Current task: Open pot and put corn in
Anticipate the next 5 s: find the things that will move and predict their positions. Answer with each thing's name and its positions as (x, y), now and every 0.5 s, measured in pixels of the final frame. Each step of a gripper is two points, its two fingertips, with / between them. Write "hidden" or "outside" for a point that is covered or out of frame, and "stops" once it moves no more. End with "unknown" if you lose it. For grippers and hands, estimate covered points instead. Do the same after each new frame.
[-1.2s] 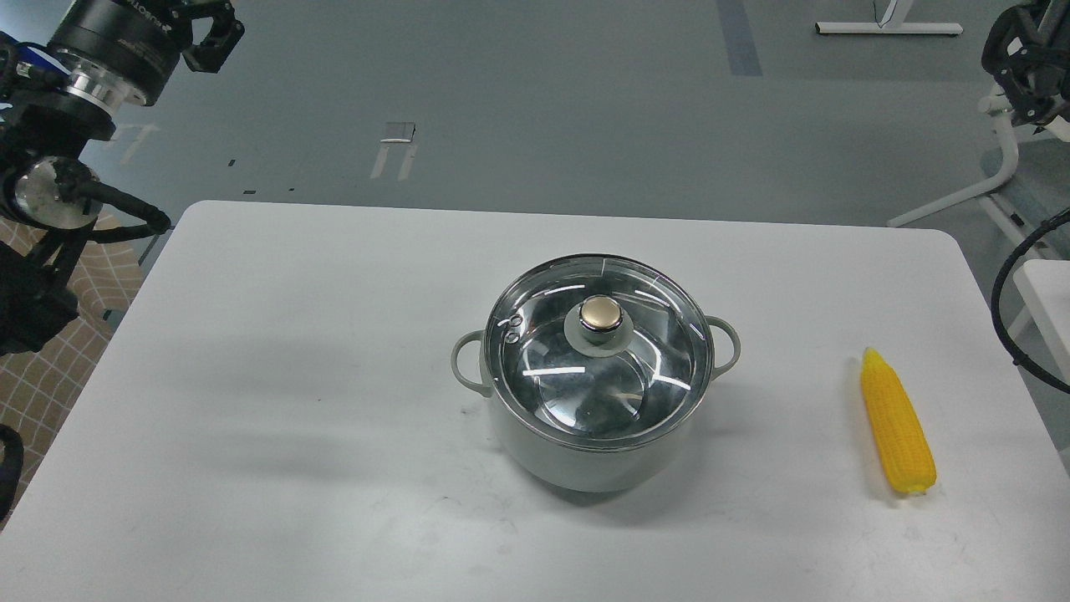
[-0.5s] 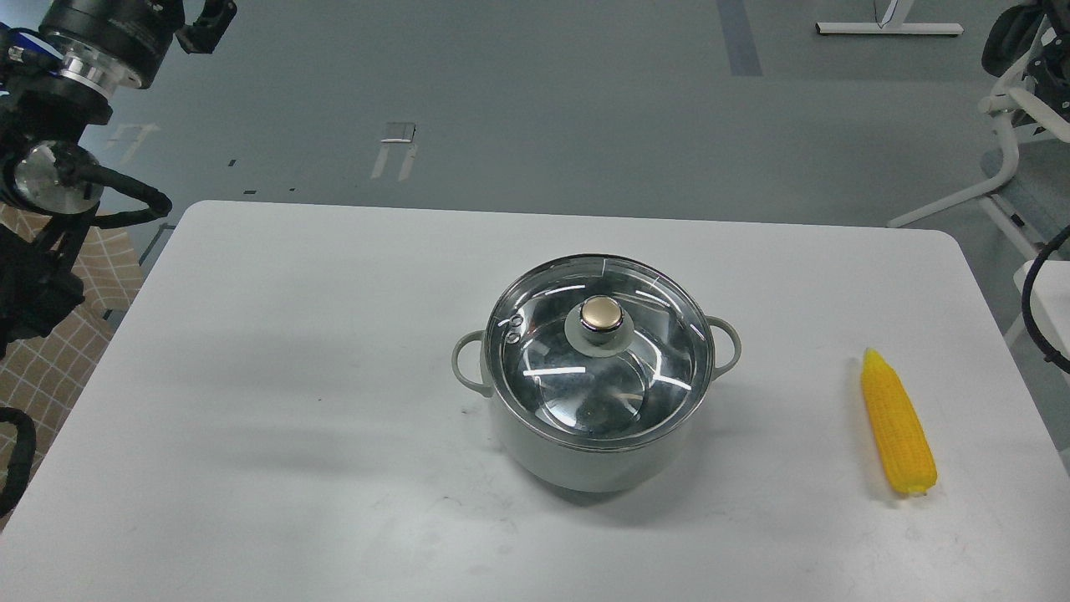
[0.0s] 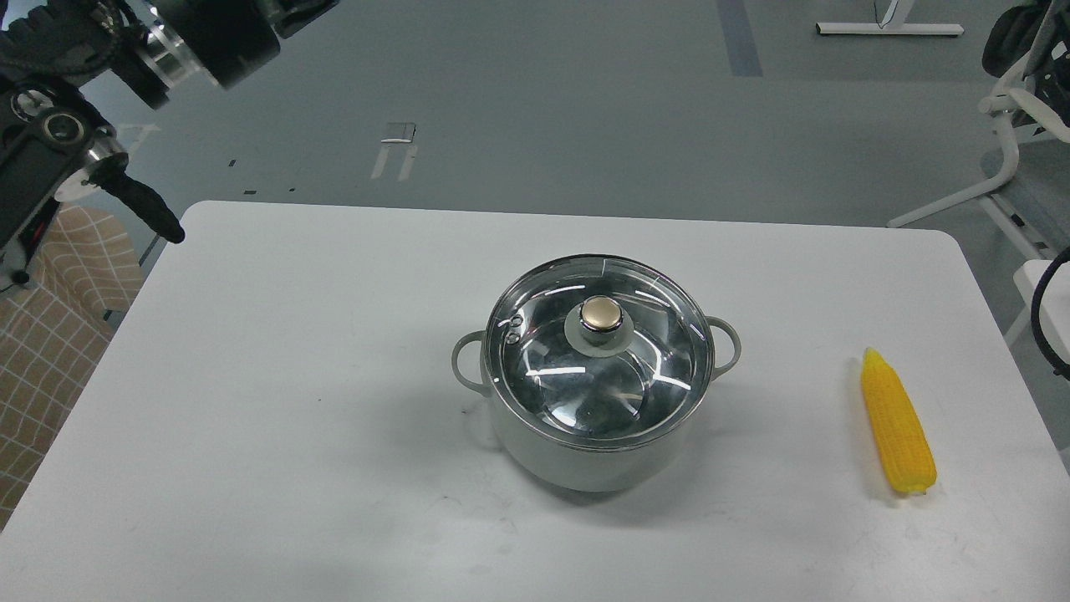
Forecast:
glass pot lid with gold knob: (597, 351) (597, 351) (597, 351) (597, 351) (599, 350) (584, 326) (450, 251) (277, 299) (244, 356) (260, 376) (262, 381)
robot's left gripper: outside (612, 248)/(576, 188) (651, 326)/(622, 265) (638, 326)/(615, 282) (634, 327)/(620, 301) (643, 301)/(632, 280) (468, 213)/(456, 196) (295, 254)/(280, 243) (259, 315)/(243, 307) (280, 342)/(245, 327) (265, 193)/(218, 191)

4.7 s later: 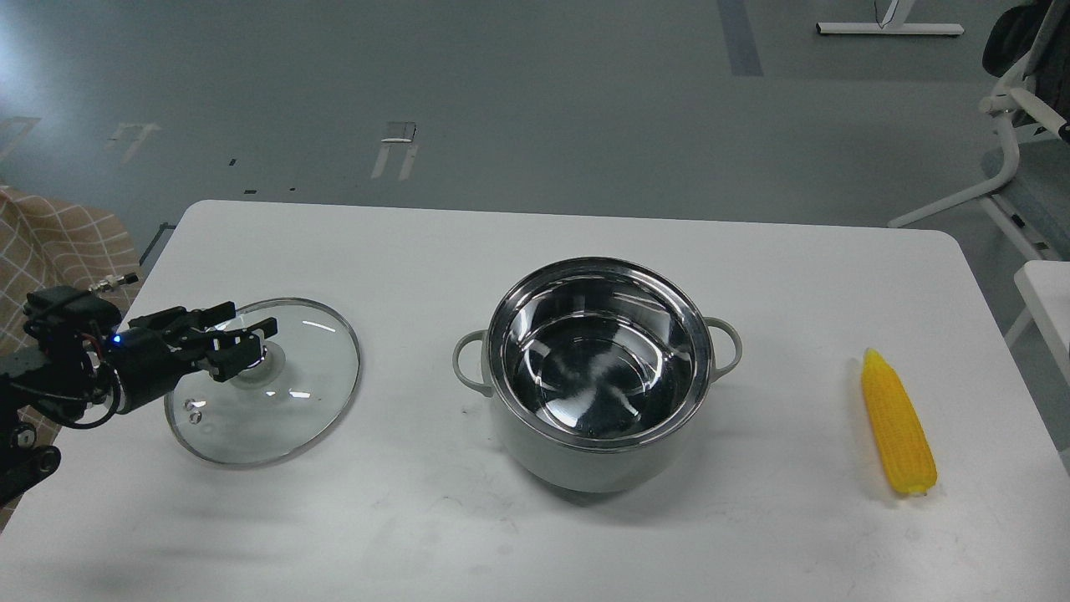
yellow corn cob: (898, 423) (898, 423) (898, 423) (898, 423) (902, 426) (887, 258) (671, 240) (630, 302) (618, 354) (613, 370) (614, 370)
robot's left gripper: (277, 323)/(229, 306) (207, 22)/(188, 62) outside outside outside outside outside outside outside outside outside
robot's right gripper: outside outside (951, 232)/(1011, 256) (863, 372)/(912, 378) (884, 413)/(903, 415) (908, 289)/(908, 289) (652, 193)/(652, 193) (616, 309)/(624, 306) (594, 332)/(648, 309) (586, 231)/(644, 221) outside

